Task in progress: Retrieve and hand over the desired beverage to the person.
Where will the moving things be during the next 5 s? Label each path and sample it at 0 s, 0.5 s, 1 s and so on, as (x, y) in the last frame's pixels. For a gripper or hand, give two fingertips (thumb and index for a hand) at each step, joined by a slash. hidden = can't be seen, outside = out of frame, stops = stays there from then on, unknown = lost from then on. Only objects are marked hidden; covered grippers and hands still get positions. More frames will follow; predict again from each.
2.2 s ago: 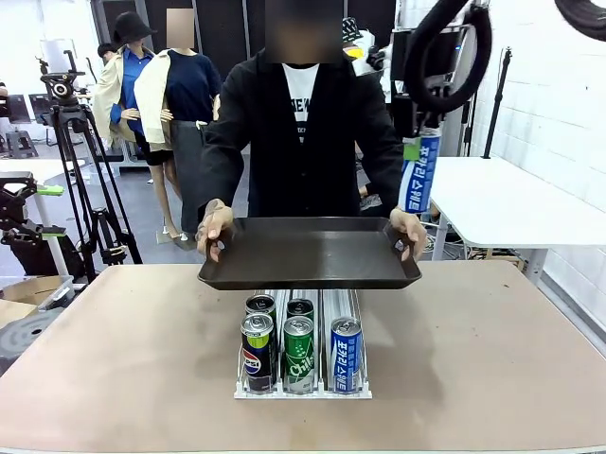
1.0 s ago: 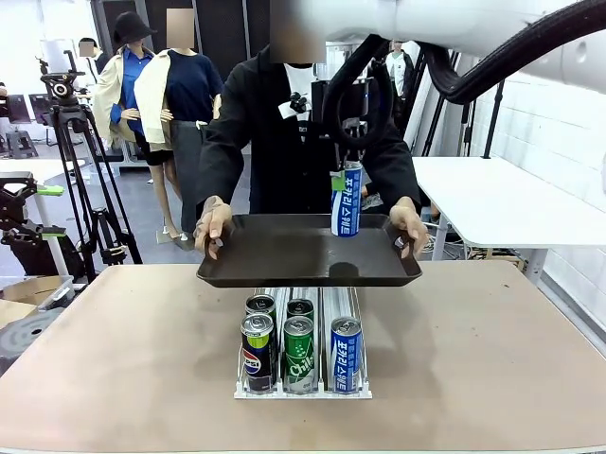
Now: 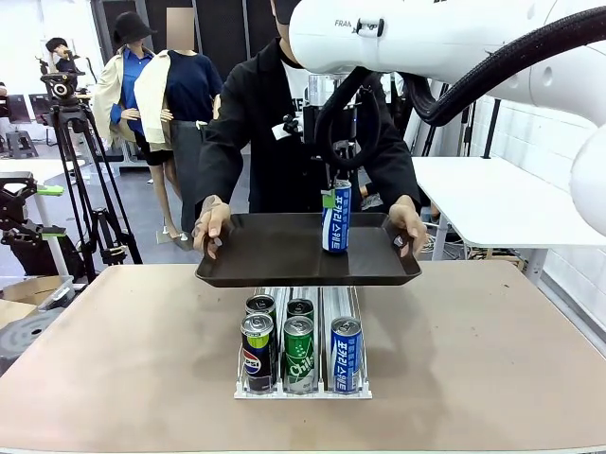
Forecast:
blue Pocari Sweat can: (336, 217) (336, 221) (336, 222) (337, 222) (337, 222) (336, 222) (335, 212) (332, 183) (328, 156) (323, 176) (323, 204)
dark brown serving tray: (309, 250) (309, 251) (309, 250) (309, 251) (310, 252) (308, 251) (308, 241) (309, 209) (309, 179) (305, 194) (306, 221)
hand on the left: (213, 235)/(200, 249) (214, 235)/(200, 250) (214, 235)/(201, 249) (215, 235)/(201, 249) (215, 236)/(201, 250) (214, 236)/(200, 249) (216, 226)/(202, 241) (226, 195)/(212, 210) (238, 166)/(227, 179) (242, 185)/(239, 197) (246, 215)/(243, 223)
hand on the right: (414, 236)/(419, 251) (413, 237)/(418, 252) (413, 236)/(418, 252) (414, 237)/(419, 253) (415, 238)/(419, 253) (413, 237)/(418, 253) (411, 228)/(415, 242) (397, 194)/(405, 212) (378, 163)/(389, 183) (366, 185)/(374, 197) (364, 211)/(370, 224)
robot's right gripper: (342, 197)/(330, 205) (344, 196)/(328, 206) (348, 178)/(328, 191) (348, 178)/(329, 191) (348, 178)/(329, 191) (347, 177)/(327, 188) (366, 148)/(346, 147) (428, 151)/(407, 139) (478, 188)/(467, 164) (505, 223)/(503, 190) (509, 244)/(511, 208)

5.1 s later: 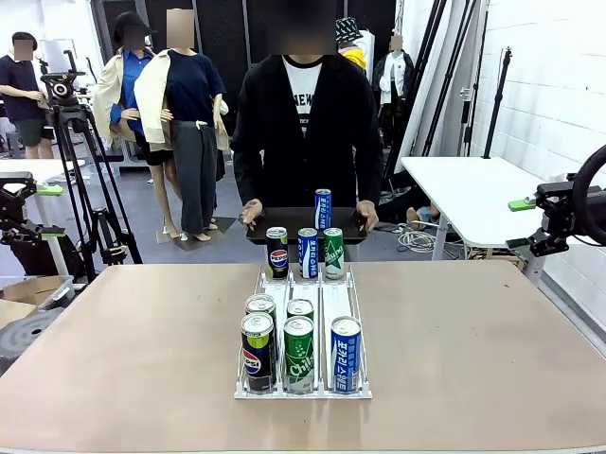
green Chilsung cider can: (333, 253) (333, 253) (332, 253) (332, 236) (340, 172) (338, 165) (337, 160) (338, 160) (339, 162) (340, 176) (338, 217)
hand on the right: (364, 217)/(369, 230) (352, 218)/(371, 237) (329, 231)/(345, 252) (333, 212)/(344, 237) (329, 166)/(352, 167) (328, 158)/(350, 159) (327, 154)/(350, 153) (327, 154)/(350, 153) (328, 155)/(351, 154) (328, 169)/(352, 170) (329, 208)/(350, 215)

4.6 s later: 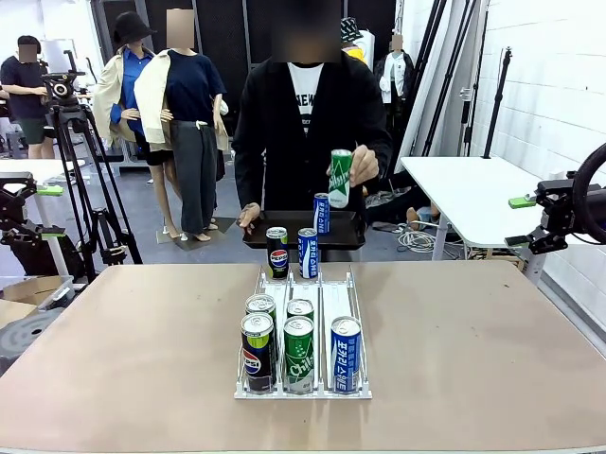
green Chilsung cider can: (340, 179) (338, 226) (336, 252) stops
hand on the left: (243, 225)/(241, 231) (242, 225)/(241, 231) (241, 225)/(240, 231) (239, 225)/(238, 231) (235, 225)/(235, 230) (231, 224)/(232, 230) (234, 222)/(235, 228) (241, 220)/(241, 226) stops
hand on the right: (329, 172)/(352, 173) (329, 217)/(349, 226) (331, 232)/(347, 248) (341, 228)/(353, 244) (353, 216)/(362, 233) (347, 210)/(359, 228) (349, 206)/(362, 225) (357, 205)/(367, 225) stops
robot's left gripper: (63, 193)/(65, 230) (63, 193)/(65, 230) (63, 193)/(65, 230) (63, 193)/(65, 230) (63, 193)/(65, 230) (65, 192)/(68, 228) (59, 162)/(68, 203) (87, 149)/(90, 193) (140, 152)/(132, 193) (193, 166)/(175, 201) (219, 178)/(193, 207)
robot's right gripper: (508, 242)/(511, 205) (508, 242)/(511, 205) (508, 242)/(511, 205) (518, 224)/(524, 184) stops

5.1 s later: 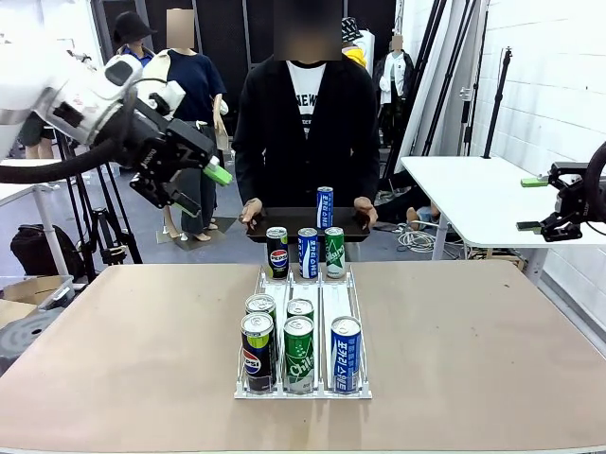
robot's left gripper: (226, 183)/(198, 210) (269, 211)/(231, 228) (297, 243)/(254, 250) (317, 268)/(269, 269) (324, 292)/(275, 289) (321, 310)/(273, 303) (326, 325)/(279, 316) (330, 334)/(282, 324) stops

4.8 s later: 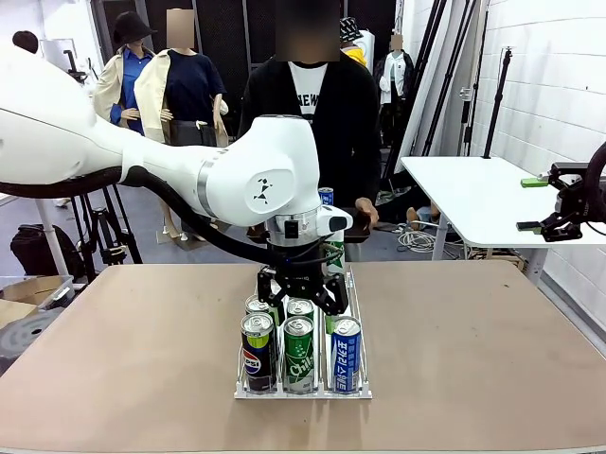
green Chilsung cider can: (299, 355) (299, 355) (299, 355) (299, 355) (299, 355) (297, 355) (297, 355) (297, 355) (290, 335) (277, 302) (252, 270)
green Chilsung cider can: (300, 335) (300, 335) (300, 335) (300, 335) (300, 335) (300, 335) (300, 335) (300, 335) (302, 338) (306, 344) (303, 349)
robot's left gripper: (329, 331)/(283, 323) (326, 333)/(281, 324) (322, 335)/(278, 326) (322, 338)/(278, 329) (319, 341)/(282, 333) (311, 342)/(285, 335) (311, 341)/(285, 335) (311, 341)/(285, 335) (306, 328)/(279, 322) (293, 288)/(265, 283) (276, 231)/(247, 227)

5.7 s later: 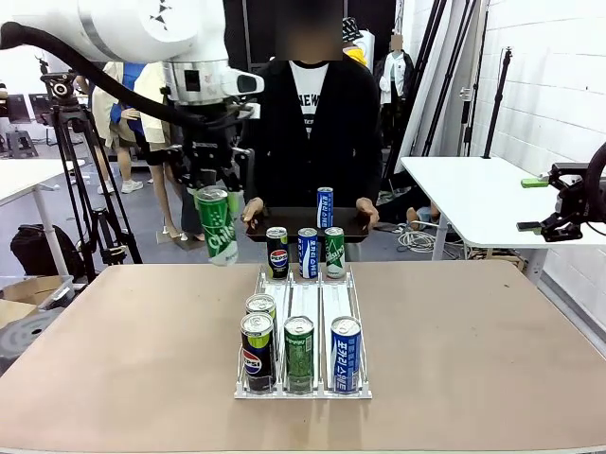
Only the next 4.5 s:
blue Pocari Sweat can: (325, 208) (325, 208) (325, 208) (325, 208) (325, 208) (327, 206) (329, 195) (334, 173) (335, 194) (334, 212)
dark brown serving tray: (308, 224) (308, 224) (308, 224) (308, 224) (308, 224) (309, 222) (312, 210) (314, 194) (313, 220) (308, 240)
green Chilsung cider can: (217, 226) (177, 220) (156, 221) (152, 225) stops
hand on the left: (246, 219)/(245, 225) (246, 219)/(245, 225) (246, 219)/(245, 225) (246, 219)/(245, 225) (247, 219)/(246, 225) (248, 216)/(247, 222) (249, 204)/(249, 209) (242, 177)/(234, 193) (231, 197)/(219, 214) (222, 215)/(206, 232)
hand on the right: (361, 205)/(373, 224) (361, 205)/(373, 224) (361, 205)/(373, 224) (361, 205)/(373, 224) (361, 205)/(373, 224) (364, 203)/(376, 222) (368, 193)/(379, 212) (377, 171)/(391, 192) (389, 192)/(403, 214) (398, 212)/(411, 235)
robot's left gripper: (235, 212)/(206, 208) (186, 199)/(158, 196) (164, 206)/(139, 204) (162, 210)/(138, 209) (163, 210)/(138, 209) (163, 210)/(138, 209) (163, 210)/(138, 209) (163, 210)/(138, 209) (163, 210)/(138, 209) (158, 208)/(133, 208)

